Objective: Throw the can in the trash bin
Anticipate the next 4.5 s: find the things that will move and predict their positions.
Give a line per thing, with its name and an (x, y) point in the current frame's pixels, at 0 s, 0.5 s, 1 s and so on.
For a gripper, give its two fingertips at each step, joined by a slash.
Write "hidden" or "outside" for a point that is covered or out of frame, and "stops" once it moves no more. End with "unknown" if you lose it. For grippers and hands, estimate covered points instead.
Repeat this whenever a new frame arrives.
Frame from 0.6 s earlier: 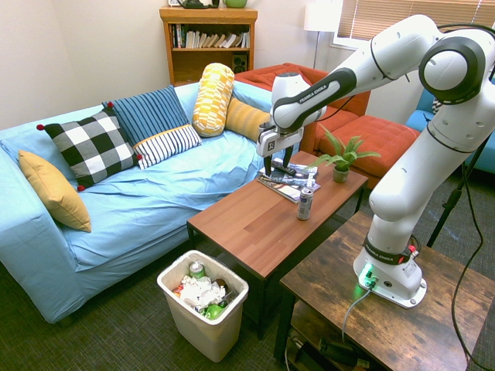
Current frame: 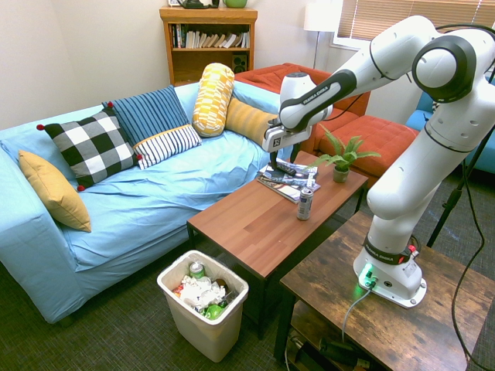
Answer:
silver drink can: (305, 204) (305, 204) (305, 204) (305, 204) (305, 204) (304, 202) (301, 198) (244, 195) (202, 242) (197, 265)
robot gripper: (274, 169)/(292, 162) (285, 179)/(303, 174) (296, 189)/(314, 185) (299, 198)/(318, 194) (297, 202)/(316, 198) (296, 201)/(314, 198) (296, 198)/(309, 195) (240, 196)/(253, 191) (197, 245)/(209, 236) (191, 269)/(203, 261)

